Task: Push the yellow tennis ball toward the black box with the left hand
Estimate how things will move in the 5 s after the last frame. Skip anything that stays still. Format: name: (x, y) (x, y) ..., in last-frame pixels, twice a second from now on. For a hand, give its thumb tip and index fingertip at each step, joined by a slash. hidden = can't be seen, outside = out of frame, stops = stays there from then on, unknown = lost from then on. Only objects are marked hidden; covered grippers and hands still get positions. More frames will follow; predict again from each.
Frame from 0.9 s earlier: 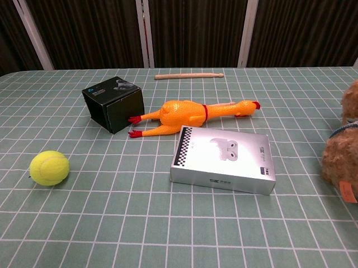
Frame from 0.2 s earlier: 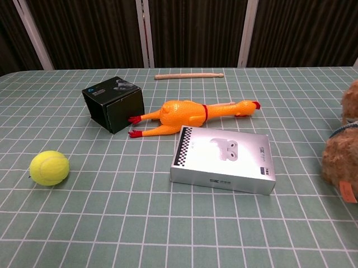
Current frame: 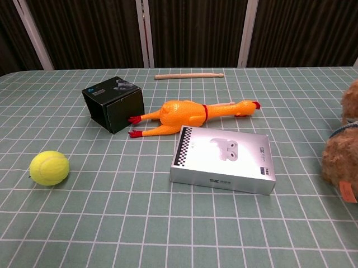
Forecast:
yellow tennis ball: (49, 168) (49, 168) (49, 168) (56, 159) (60, 148) (63, 138) (70, 132) (77, 125) (84, 119) (92, 114) (97, 111)
left robot hand: outside (5, 235)/(15, 223) (26, 225)/(1, 220) (37, 201)/(16, 197) (41, 185)/(26, 180) (41, 173)/(30, 167) (47, 164)/(39, 159) (54, 157)/(52, 150) (60, 150)/(64, 139) (67, 145)/(77, 132) (72, 140)/(87, 125)

